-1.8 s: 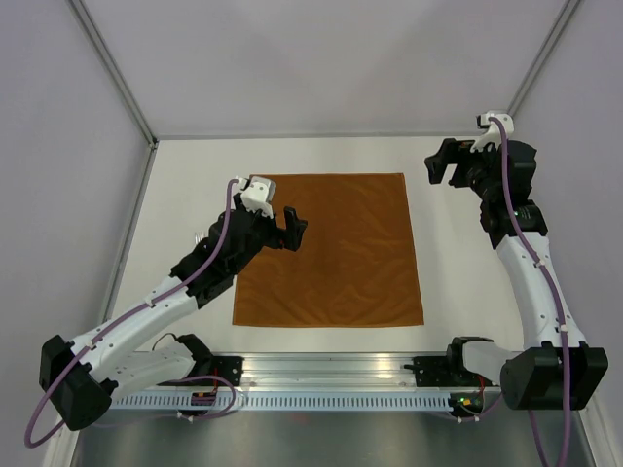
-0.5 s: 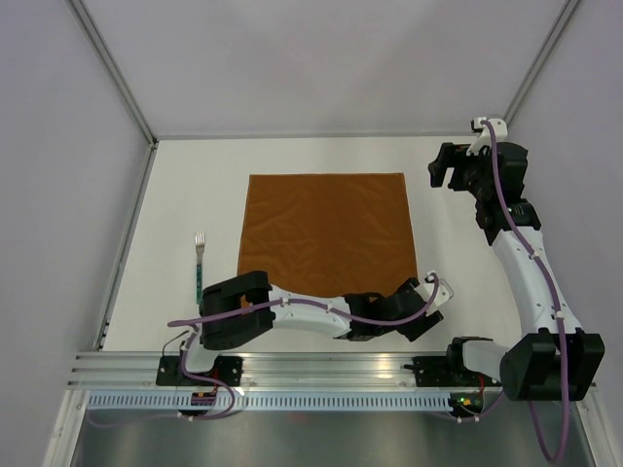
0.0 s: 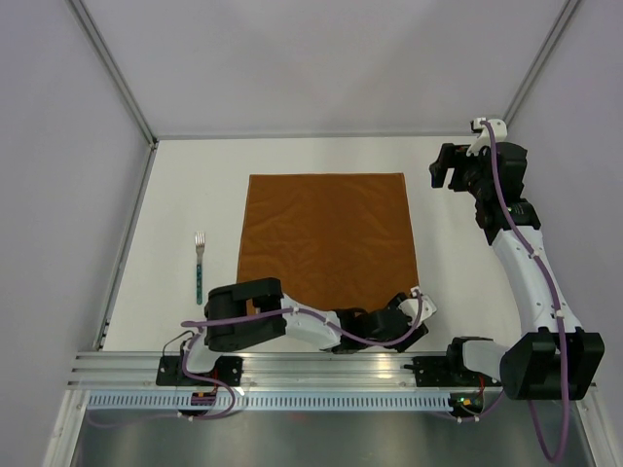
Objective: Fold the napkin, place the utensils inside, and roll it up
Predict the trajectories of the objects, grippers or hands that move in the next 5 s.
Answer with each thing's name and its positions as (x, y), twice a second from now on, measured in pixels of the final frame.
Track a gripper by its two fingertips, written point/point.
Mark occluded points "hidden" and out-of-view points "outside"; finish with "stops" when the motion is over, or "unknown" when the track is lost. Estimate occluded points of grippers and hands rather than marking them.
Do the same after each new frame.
orange-brown cloth napkin: (328, 250) (328, 250) (329, 250) (330, 251) (332, 258) (329, 256) (321, 249) (314, 242) (308, 238) (306, 235) (305, 234)
robot's left gripper: (408, 315)/(420, 334) (414, 318)/(426, 336) (419, 316)/(427, 327) (421, 319)/(421, 319) (423, 323)/(423, 323) (408, 296)/(408, 296) (361, 242)/(361, 242) (322, 209)/(322, 209) (297, 187)/(297, 187) (290, 186)/(290, 186) (285, 179)/(285, 179)
robot's right gripper: (433, 166)/(464, 164) (433, 166)/(463, 164) (433, 166)/(462, 164) (434, 166)/(462, 165) (433, 167)/(461, 165) (433, 167)/(461, 166) (433, 168)/(460, 166) (430, 171)/(457, 169) (427, 174)/(453, 172) (423, 177)/(448, 175) (420, 177)/(444, 174)

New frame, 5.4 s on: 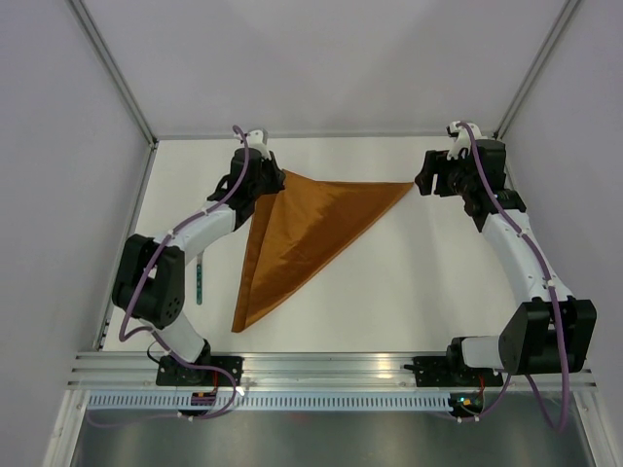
fork with green handle: (200, 268) (200, 268) (200, 268) (200, 268) (200, 268) (200, 268) (200, 268) (200, 268) (204, 260) (208, 250) (209, 247)
robot's left gripper: (284, 174)/(284, 174) (279, 168)/(279, 168) (273, 169)/(273, 169) (271, 178)/(271, 178) (266, 184)/(269, 184) (250, 184)/(265, 180) (194, 251)/(213, 239) (188, 273)/(204, 263) (199, 255)/(203, 253) (203, 242)/(205, 241) (202, 255)/(213, 249)
robot's right gripper: (417, 178)/(441, 176) (415, 181)/(439, 178) (414, 182)/(438, 179) (414, 183)/(437, 180) (413, 184)/(436, 182) (411, 187)/(434, 184) (409, 193)/(430, 187) (408, 200)/(426, 194) (414, 200)/(432, 194) (412, 204)/(429, 200) (411, 205)/(428, 201)

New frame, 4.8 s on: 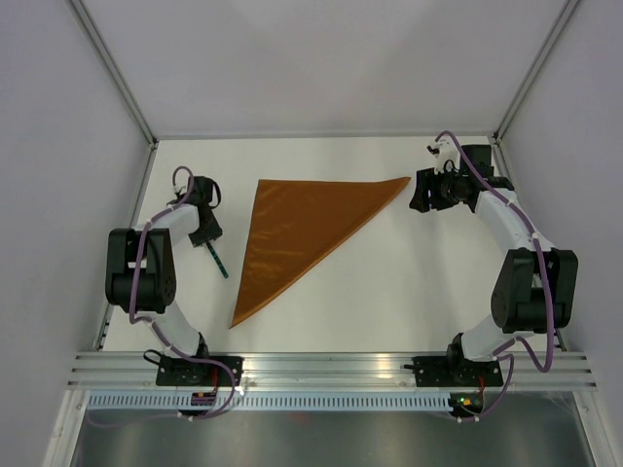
fork with green handle: (209, 246) (209, 247) (226, 217) (311, 227) (326, 228) (328, 238) (327, 244) stops
robot's left gripper: (202, 244)/(212, 239) (207, 255)/(213, 252) (229, 220)/(229, 220) (310, 232)/(310, 232) (325, 236)/(325, 236) (324, 246)/(324, 246) (324, 251)/(324, 251) stops

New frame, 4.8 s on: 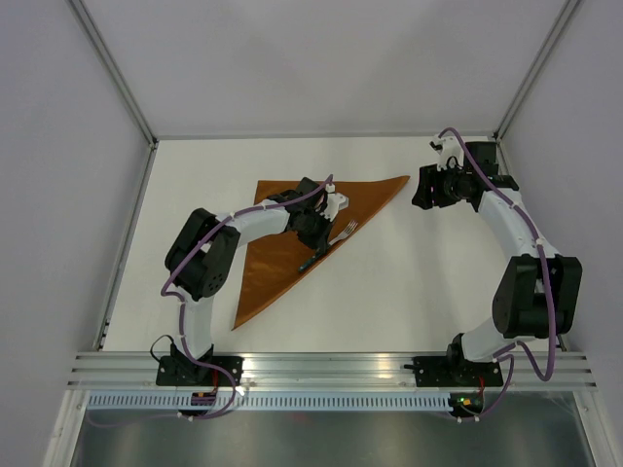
orange-brown cloth napkin: (302, 231) (302, 231) (302, 231) (302, 231) (302, 231) (302, 231) (301, 231) (295, 234) (290, 237) stops
robot's left gripper: (325, 251)/(325, 251) (322, 248)/(331, 254) (321, 226)/(332, 234) (317, 217)/(330, 224) (312, 222)/(325, 229) (309, 223)/(322, 230) (305, 219)/(318, 226) (288, 206)/(302, 210) (270, 191)/(287, 192) (268, 194)/(285, 195) (267, 197)/(286, 197)
robot's right gripper: (414, 201)/(430, 196) (412, 202)/(428, 199) (403, 191)/(416, 194) (400, 183)/(412, 191) (402, 177)/(410, 184) (405, 180)/(406, 181) (400, 178)/(400, 178) (362, 159)/(362, 159) (308, 219)/(308, 219) (300, 251)/(300, 251) (297, 262)/(304, 252)

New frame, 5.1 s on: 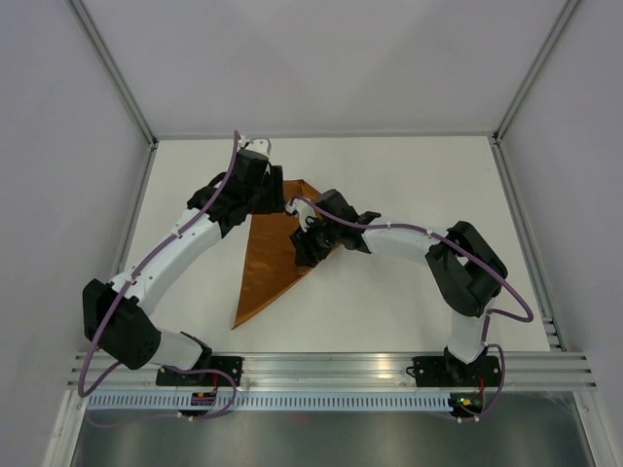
robot's left gripper: (265, 201)/(284, 200) (225, 234)/(244, 221) (211, 243)/(226, 226) (211, 242)/(226, 225) (210, 241)/(225, 225) (208, 239)/(224, 223) (206, 238)/(222, 222) (205, 238)/(221, 222) (206, 236)/(221, 221) (210, 234)/(226, 219) (216, 231)/(232, 216)
robot's right gripper: (296, 263)/(304, 252) (296, 267)/(302, 251) (270, 329)/(268, 312) (248, 326)/(246, 313) (237, 341)/(234, 328) (238, 341)/(234, 329) (234, 331)/(232, 321) (233, 326)/(233, 325) (233, 321)/(233, 321) (230, 288)/(230, 288) (259, 251)/(259, 251)

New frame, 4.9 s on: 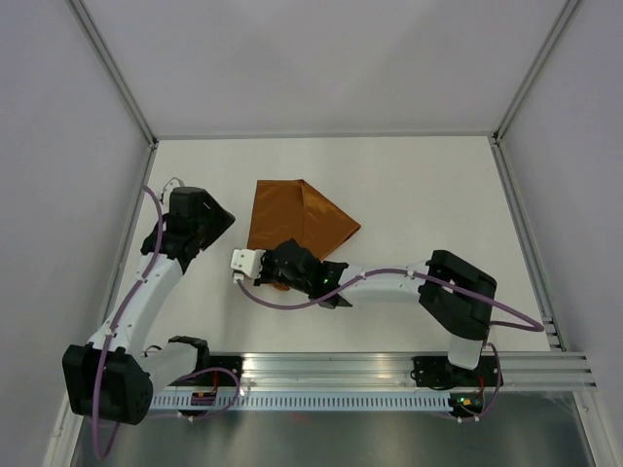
robot's left gripper: (216, 231)/(231, 216) (224, 228)/(238, 214) (230, 227)/(245, 214) (242, 227)/(257, 216) (274, 236)/(281, 234) (281, 240)/(287, 239) (283, 241)/(290, 240) (284, 243)/(293, 242) (291, 229)/(301, 229) (295, 232)/(306, 233) (307, 234)/(319, 235)
robot's right gripper: (254, 255)/(254, 255) (289, 231)/(289, 231) (309, 212)/(309, 212) (320, 205)/(320, 205) (324, 204)/(324, 204) (330, 215)/(330, 215) (334, 215)/(334, 215) (338, 219)/(344, 211) (355, 200)/(362, 194) (367, 187)/(371, 184) (359, 199)/(363, 195)

